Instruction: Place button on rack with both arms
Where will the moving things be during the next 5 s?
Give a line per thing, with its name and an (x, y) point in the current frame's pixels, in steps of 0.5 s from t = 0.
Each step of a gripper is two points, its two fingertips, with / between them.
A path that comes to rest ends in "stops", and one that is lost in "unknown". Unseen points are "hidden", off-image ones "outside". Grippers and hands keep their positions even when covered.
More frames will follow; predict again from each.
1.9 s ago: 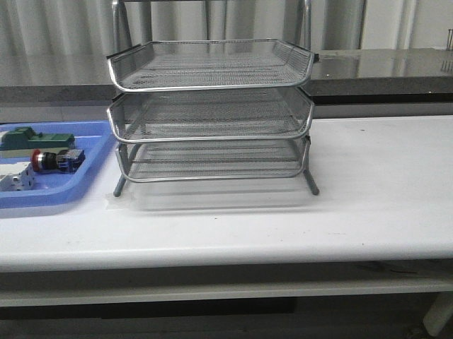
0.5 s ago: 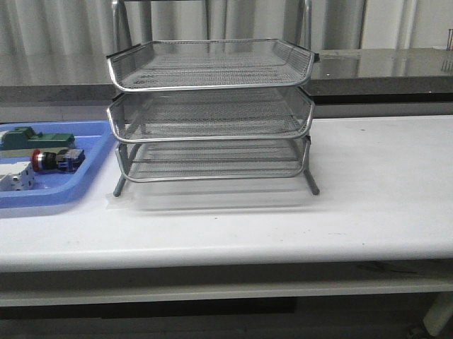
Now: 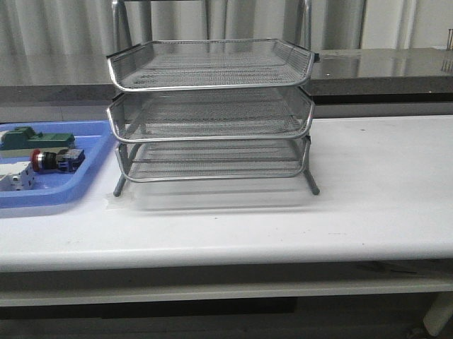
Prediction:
silver wire mesh tray: (210, 115) (210, 115) (210, 115) (210, 115) (210, 115) (210, 115) (209, 114) (207, 122) (207, 142) (206, 150) (205, 153)
robot's right gripper: outside outside outside (361, 56)/(395, 90) (316, 97)/(340, 128) (276, 107)/(299, 136) (285, 125)/(292, 134) (287, 145)/(294, 155) (312, 176)/(321, 188) (324, 174)/(334, 185) (308, 156)/(348, 199)

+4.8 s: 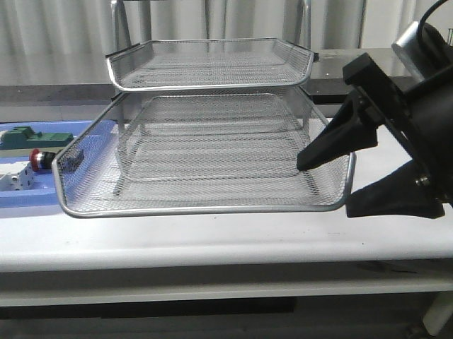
robot's right gripper: (311, 165)/(347, 204) (320, 139)/(363, 180) outside outside outside stops

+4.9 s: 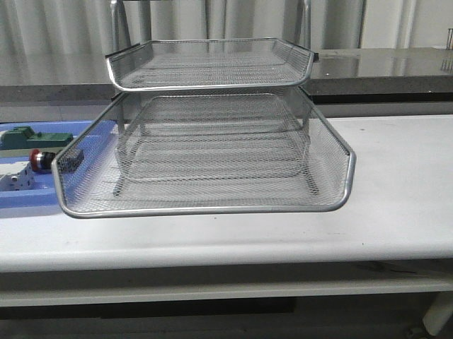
red push button switch: (57, 160) (57, 160) (57, 160) (57, 160) (57, 160) (57, 160) (55, 158) (48, 134) (38, 59) (11, 8) hidden
robot's left gripper: outside outside outside/(14, 92) (38, 110)/(54, 129) (43, 132)/(56, 153) (48, 151)/(61, 173) (52, 160)/(60, 174) (49, 141)/(55, 150) (31, 60)/(41, 67) outside/(2, 10) outside

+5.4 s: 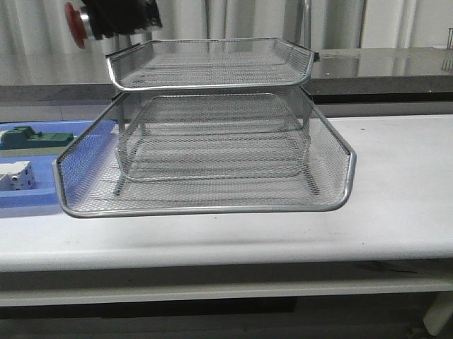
red push button switch: (113, 20) (177, 96) (193, 133) (194, 148) stops
robot's left gripper: (112, 24)/(122, 30) (190, 113)/(200, 123) (196, 133)/(206, 144) (196, 128)/(211, 143) (136, 60)/(159, 66) outside outside outside outside outside outside

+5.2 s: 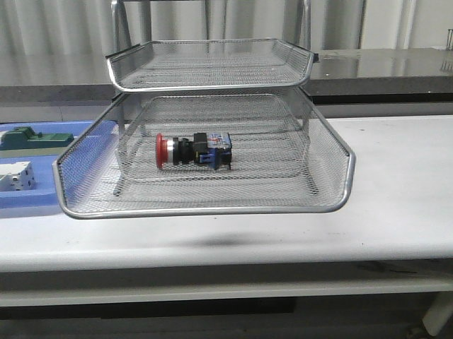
red push button switch: (194, 150) (194, 150) (194, 150) (196, 141) (198, 131) (201, 117) (204, 104) stops
silver wire mesh tray: (205, 153) (205, 153) (205, 153) (207, 145) (209, 137) (210, 125) (211, 112) stops
robot's right gripper: outside outside (316, 210)/(316, 210) (239, 273)/(239, 273) (219, 239)/(219, 239) (217, 171)/(217, 171) (234, 152)/(234, 152) (241, 125)/(241, 125) (338, 52)/(338, 52) outside outside

